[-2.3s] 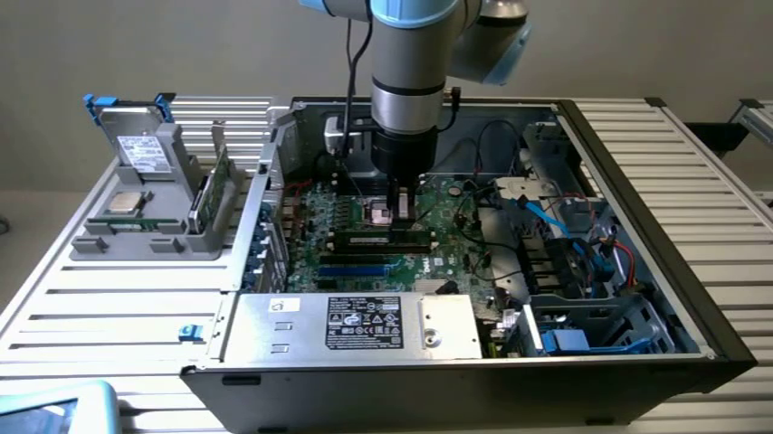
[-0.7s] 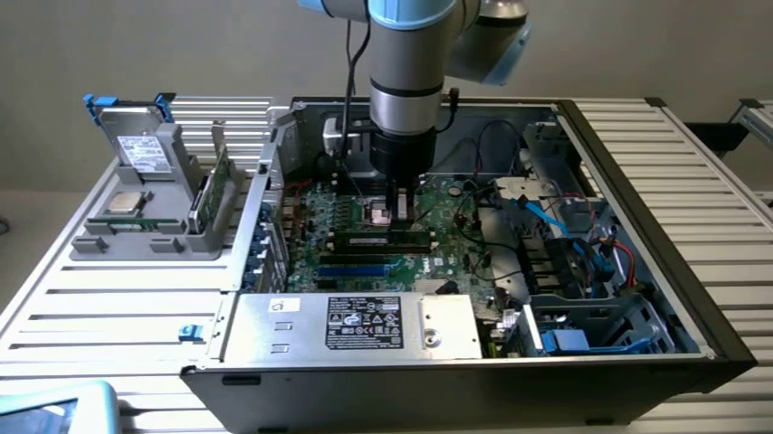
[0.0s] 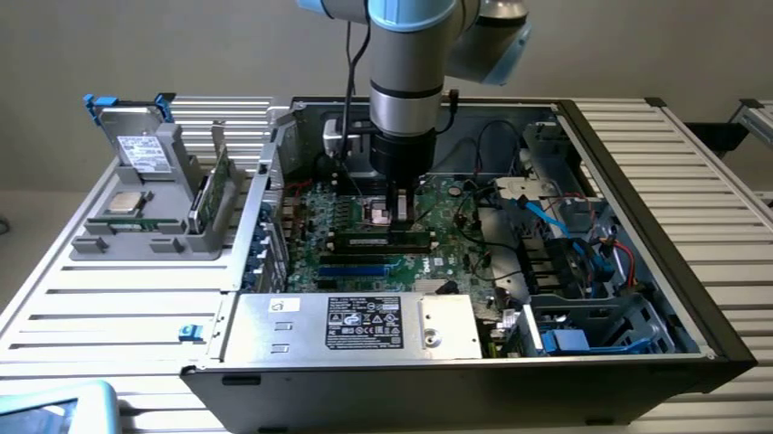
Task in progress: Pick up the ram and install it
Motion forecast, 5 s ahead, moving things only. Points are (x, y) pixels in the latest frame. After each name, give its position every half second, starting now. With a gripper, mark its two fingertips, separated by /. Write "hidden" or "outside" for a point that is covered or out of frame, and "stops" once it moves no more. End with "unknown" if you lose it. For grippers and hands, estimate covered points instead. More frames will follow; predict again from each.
black robot gripper: (396, 240)/(396, 235) (396, 242)/(396, 232) (397, 239)/(397, 226) (399, 233)/(399, 219) (407, 224)/(406, 211) (413, 217)/(412, 204) (413, 217)/(412, 204) (413, 216)/(412, 206) (413, 216)/(412, 210) (414, 218)/(413, 215) (415, 223)/(414, 219)

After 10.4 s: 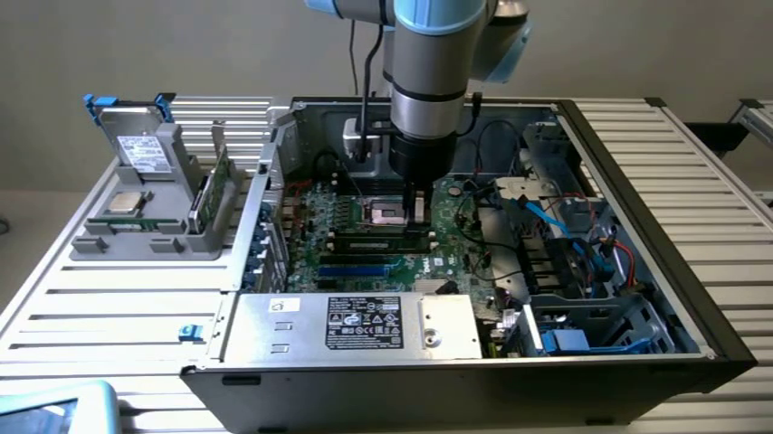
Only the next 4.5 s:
black robot gripper: (413, 240)/(412, 236) (413, 240)/(412, 236) (410, 238)/(409, 234) (401, 233)/(400, 229) (396, 232)/(395, 228) (390, 233)/(390, 229) (385, 234)/(385, 230) (383, 235)/(383, 232) stops

